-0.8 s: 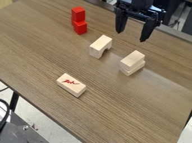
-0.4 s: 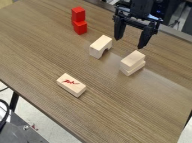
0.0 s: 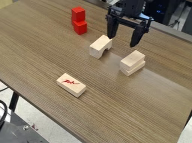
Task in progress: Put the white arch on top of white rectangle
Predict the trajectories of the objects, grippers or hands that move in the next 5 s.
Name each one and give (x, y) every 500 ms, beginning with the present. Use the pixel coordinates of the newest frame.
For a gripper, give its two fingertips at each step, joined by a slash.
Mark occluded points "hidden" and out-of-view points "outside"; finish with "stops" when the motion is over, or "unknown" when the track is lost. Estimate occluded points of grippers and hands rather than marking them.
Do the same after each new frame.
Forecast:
white wooden arch: (101, 47) (101, 47) (101, 47) (101, 47) (101, 47) (101, 47) (101, 44) (103, 40) (114, 36) (124, 33) (127, 36)
black robot gripper: (110, 39)/(132, 47) (103, 43)/(123, 52) (102, 38)/(120, 47) (98, 35)/(116, 43) (94, 37)/(111, 46) (90, 41)/(107, 50) (90, 44)/(105, 51) (92, 46)/(105, 51) (102, 43)/(115, 48) (111, 40)/(125, 46) (114, 42)/(128, 49)

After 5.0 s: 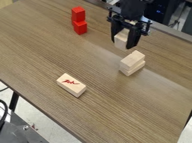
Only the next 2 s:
white wooden arch: (127, 36) (129, 43) (130, 51) (131, 53) (132, 54)
black robot gripper: (114, 42)/(128, 49) (116, 49)/(129, 56) (117, 57)/(130, 64) (118, 58)/(131, 66) (118, 59)/(132, 67)

